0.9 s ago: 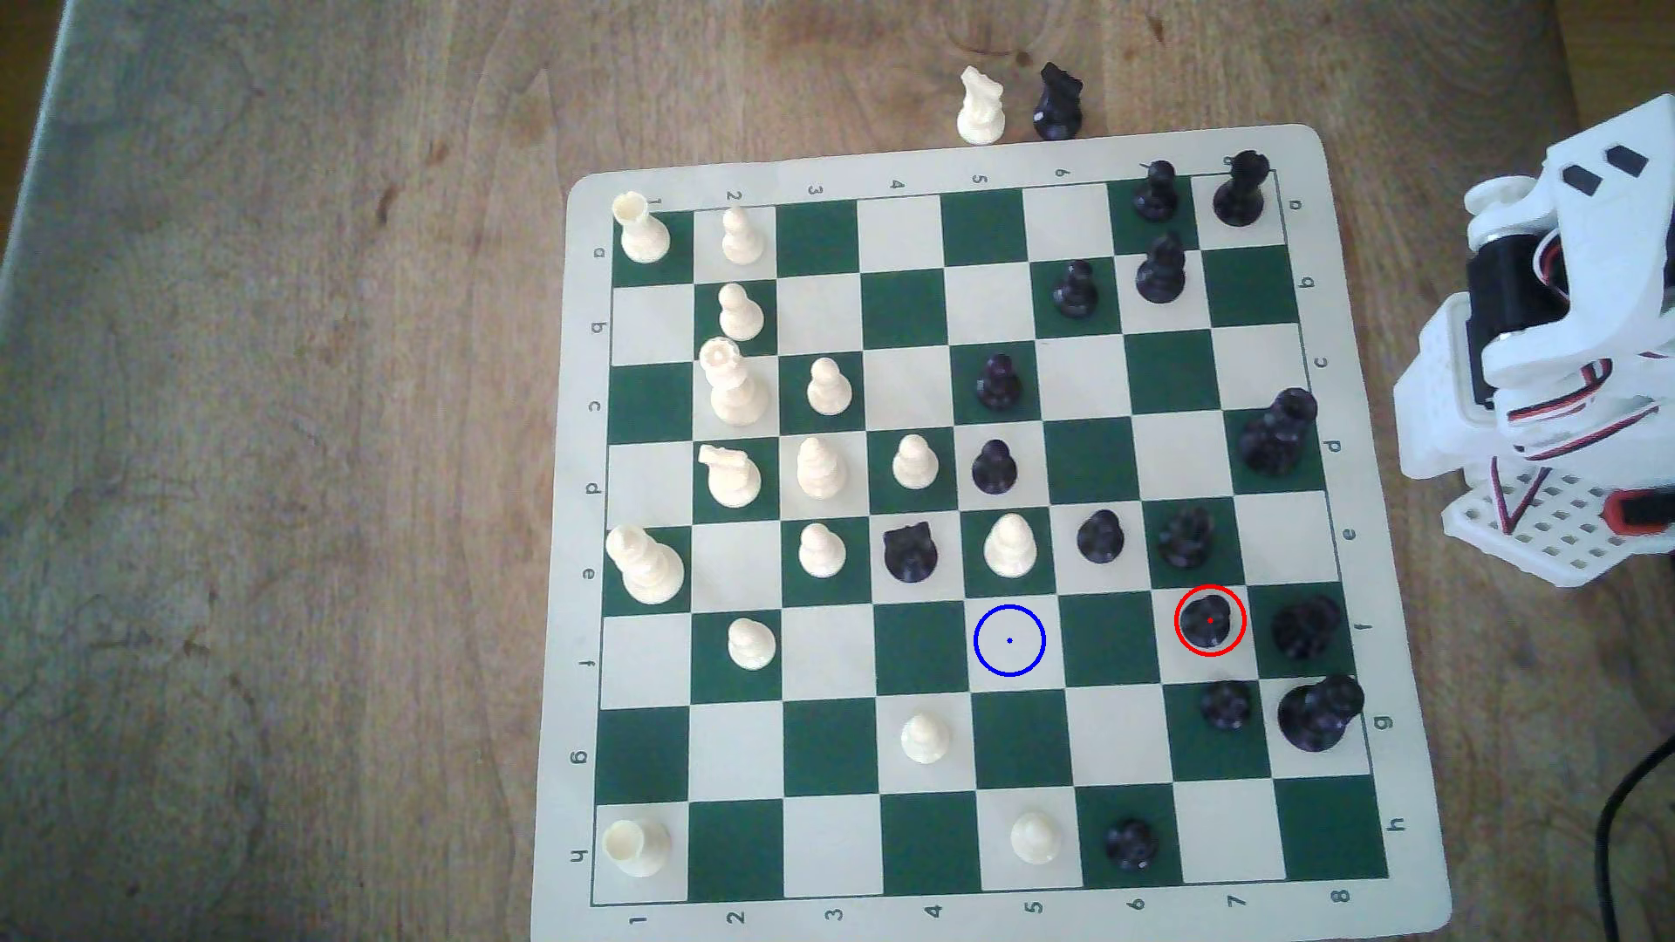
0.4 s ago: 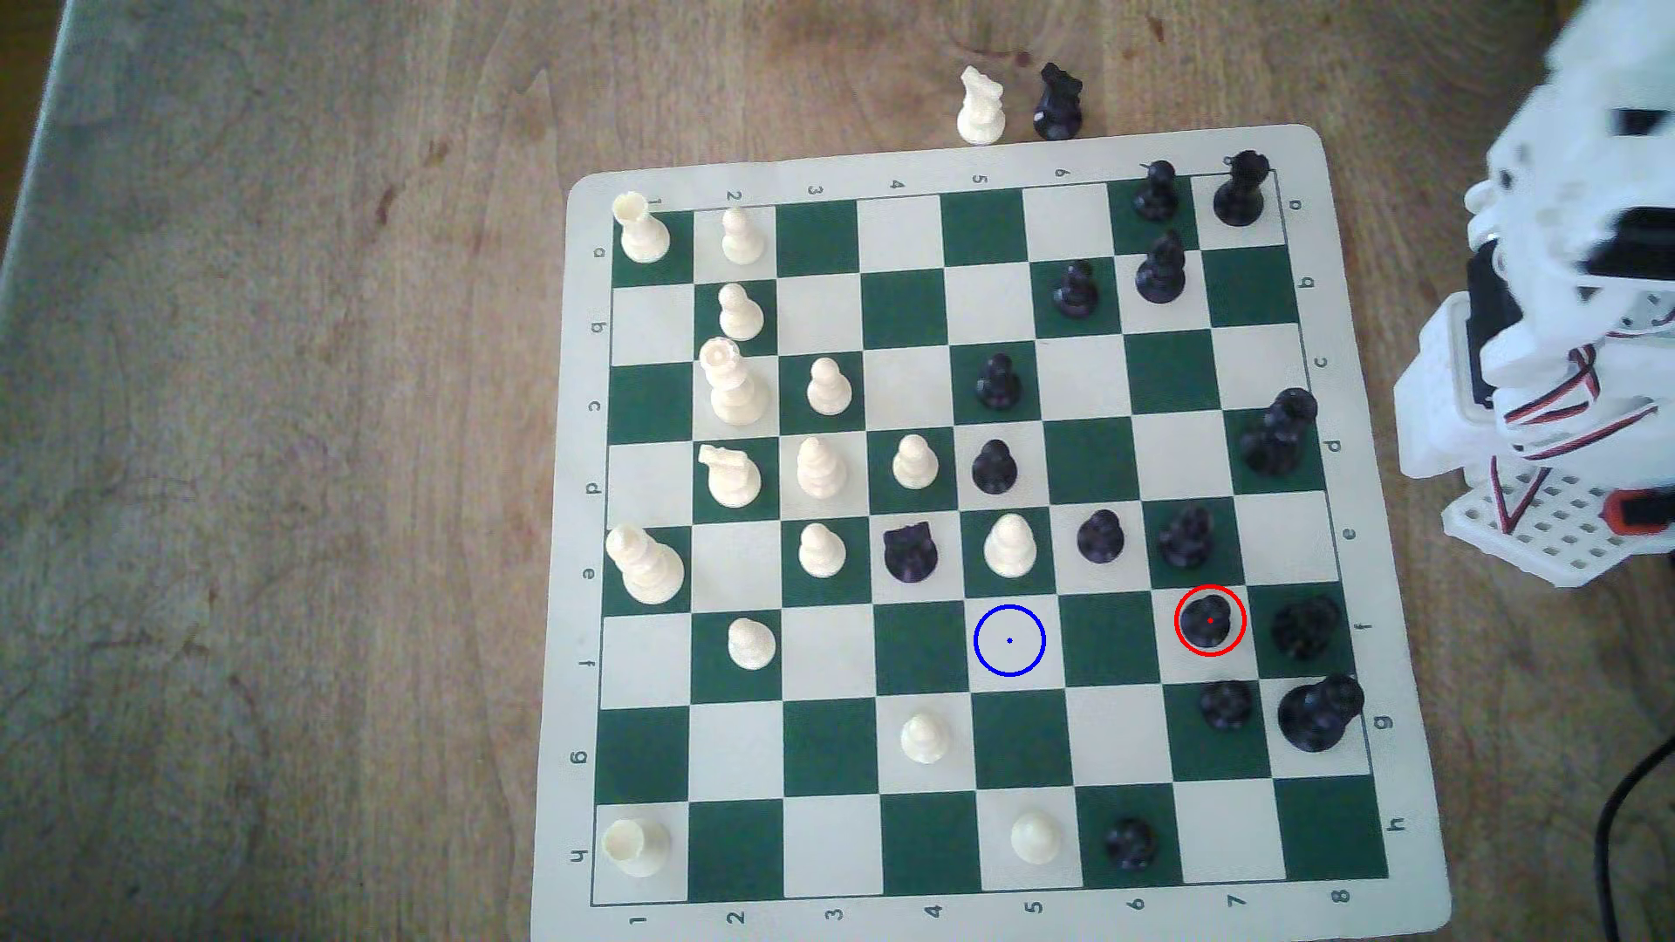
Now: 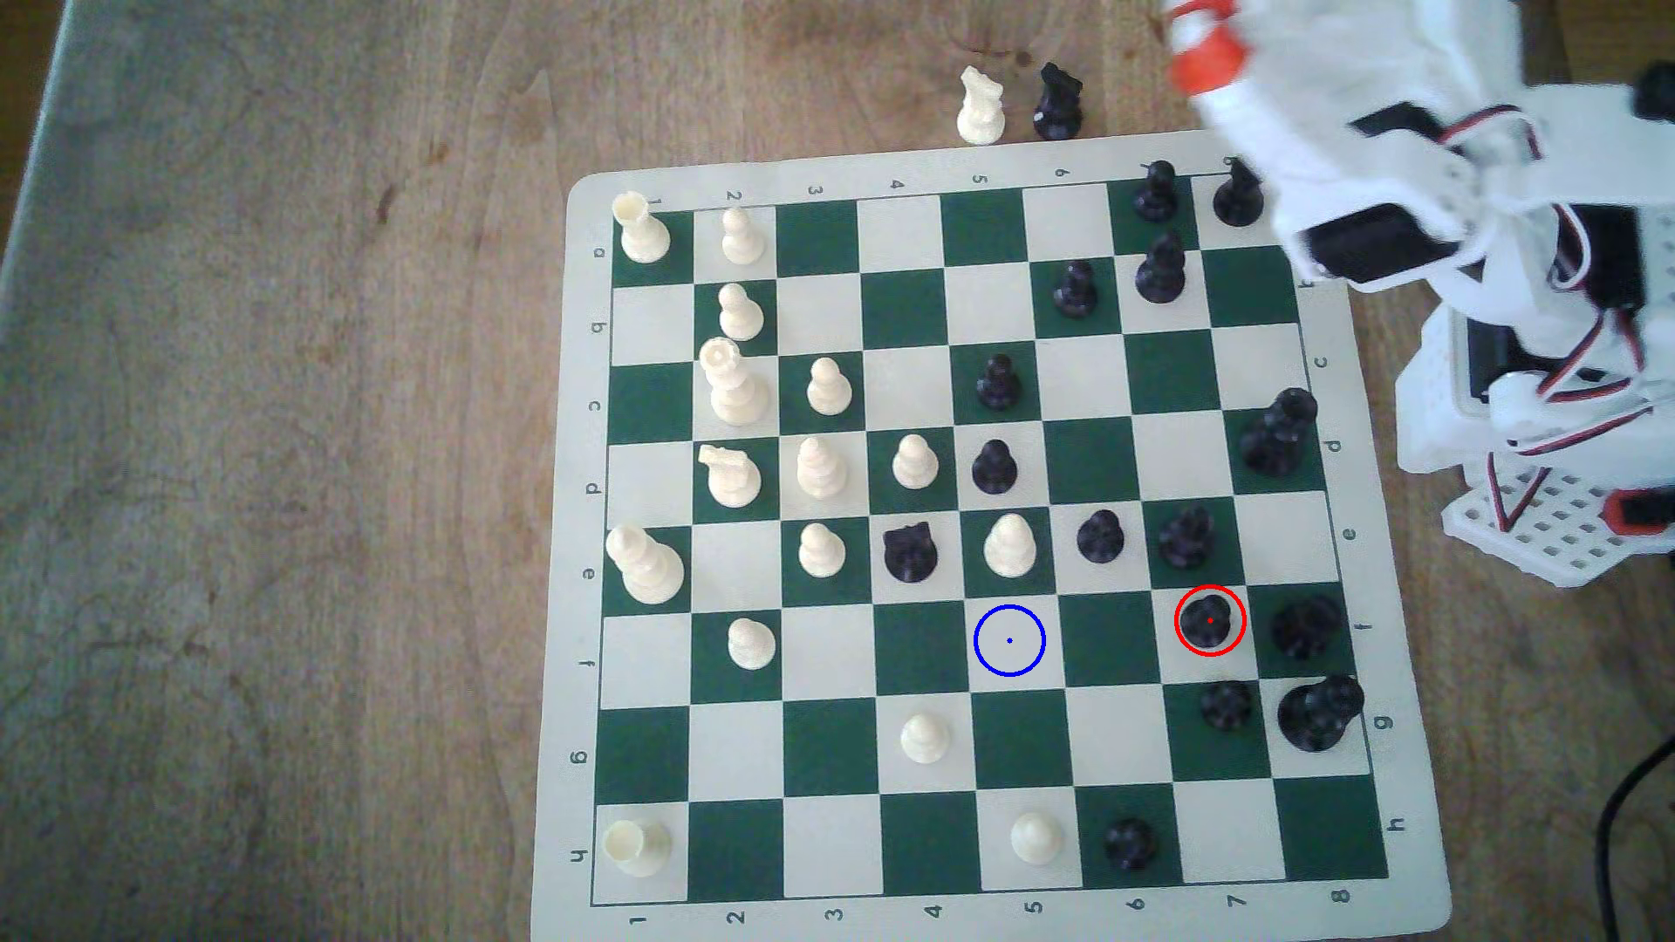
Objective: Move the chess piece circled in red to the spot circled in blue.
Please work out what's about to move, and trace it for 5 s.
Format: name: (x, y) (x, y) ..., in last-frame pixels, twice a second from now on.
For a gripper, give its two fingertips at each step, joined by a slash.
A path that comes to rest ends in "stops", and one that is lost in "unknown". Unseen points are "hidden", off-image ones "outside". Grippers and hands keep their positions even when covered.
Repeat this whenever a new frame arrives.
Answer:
gripper: (1158, 10)/(1158, 11) (1081, 284)/(1081, 285) (1215, 496)/(1216, 499) (1243, 555)/(1257, 591) (1227, 599)/(1241, 630) (1224, 593)/(1239, 628) (1208, 599)/(1220, 630) (1194, 611)/(1207, 642) stops

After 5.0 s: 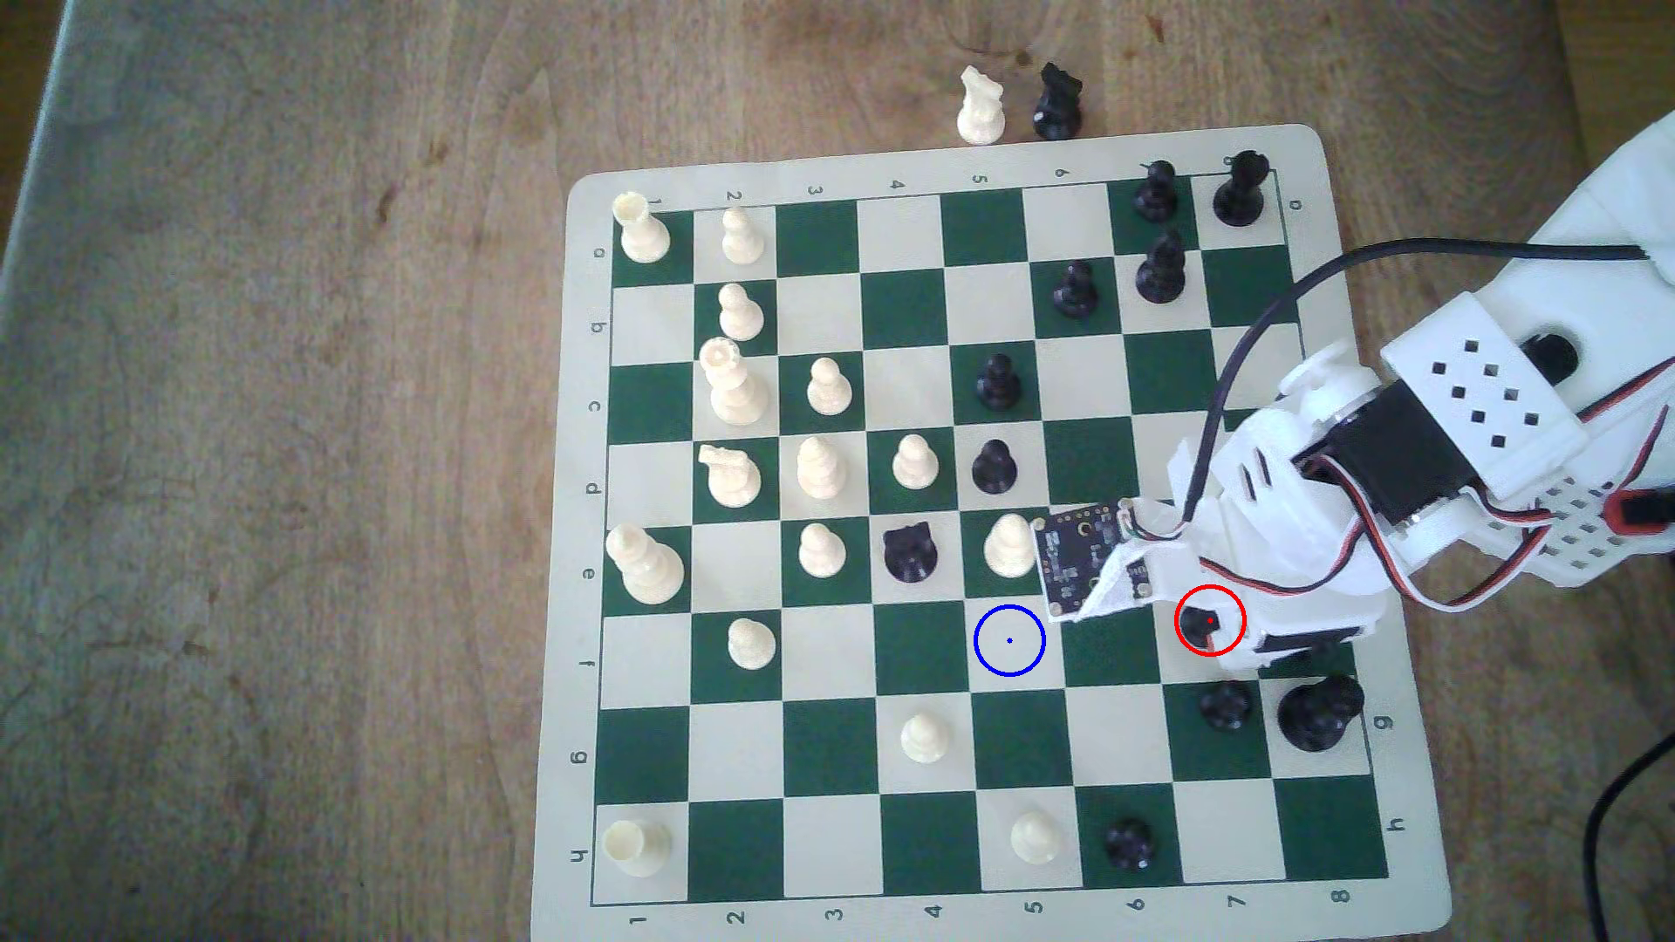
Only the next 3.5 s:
black pawn: (1207, 620) (1217, 612) (1115, 612) (1023, 628) stops
gripper: (1196, 610)/(1207, 637) (1209, 601)/(1215, 616) (1111, 602)/(1117, 618) (1013, 612)/(1017, 628) (996, 617)/(1000, 633) (1012, 624)/(1017, 639) (1013, 629)/(1034, 694) (1024, 587)/(1044, 660)

